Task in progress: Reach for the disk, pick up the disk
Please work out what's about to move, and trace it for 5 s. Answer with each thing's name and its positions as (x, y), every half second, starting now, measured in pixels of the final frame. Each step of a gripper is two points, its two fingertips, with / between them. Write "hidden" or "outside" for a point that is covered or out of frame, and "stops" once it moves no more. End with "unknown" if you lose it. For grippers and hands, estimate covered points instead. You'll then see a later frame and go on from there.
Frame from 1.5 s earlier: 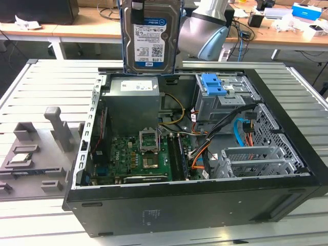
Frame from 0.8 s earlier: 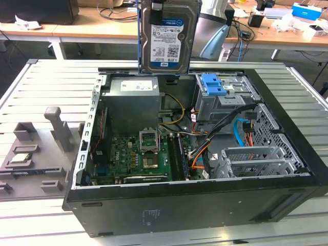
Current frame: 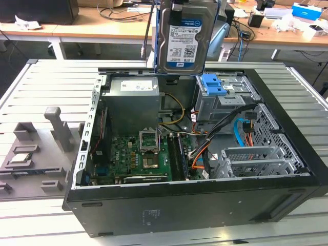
hard disk in blue caddy: (184, 35) (186, 38) (189, 40) (190, 42) (192, 44) (193, 46) (195, 48) (196, 50) (198, 53) (200, 55) (202, 57)
black robot gripper: (175, 25)/(175, 19) (177, 27)/(177, 22) (179, 30)/(179, 24) (181, 32)/(180, 26) (182, 33)/(181, 28) (184, 35)/(183, 29) (185, 37)/(184, 31) (187, 39)/(186, 33) (189, 42)/(188, 36) (191, 44)/(189, 38) (192, 47)/(191, 41)

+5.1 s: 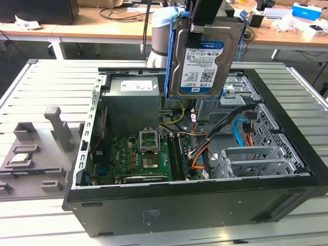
hard disk in blue caddy: (202, 58) (204, 60) (205, 63) (207, 65) (209, 67) (210, 70) (213, 73) (215, 76) (217, 78) (220, 83) (223, 89)
black robot gripper: (193, 47)/(191, 41) (194, 50)/(193, 43) (196, 52)/(194, 46) (197, 55)/(196, 48) (199, 57)/(197, 50) (201, 60)/(199, 53) (203, 64)/(201, 56) (205, 67)/(203, 59) (207, 70)/(205, 62) (210, 75)/(207, 67) (213, 82)/(211, 73)

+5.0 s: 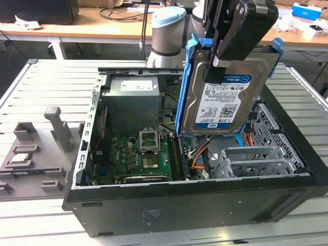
hard disk in blue caddy: (223, 89) (230, 93) (236, 96) (249, 96) (259, 96) (268, 96) (276, 96) (280, 98) (282, 100) (282, 103) (282, 104)
black robot gripper: (213, 82)/(211, 73) (220, 86)/(218, 77) (228, 90)/(224, 81) (243, 90)/(239, 81) (254, 90)/(250, 81) (266, 90)/(261, 81) (276, 91)/(270, 81) (280, 93)/(274, 84) (282, 95)/(276, 86) (283, 98)/(277, 88) (283, 100)/(278, 90)

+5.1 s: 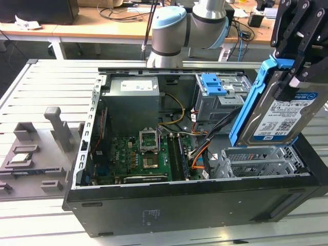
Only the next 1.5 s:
hard disk in blue caddy: (282, 105) (280, 109) (278, 113) (275, 117)
black robot gripper: (283, 100)/(278, 91) (281, 105)/(275, 96) (278, 110)/(273, 100) (275, 114)/(270, 105)

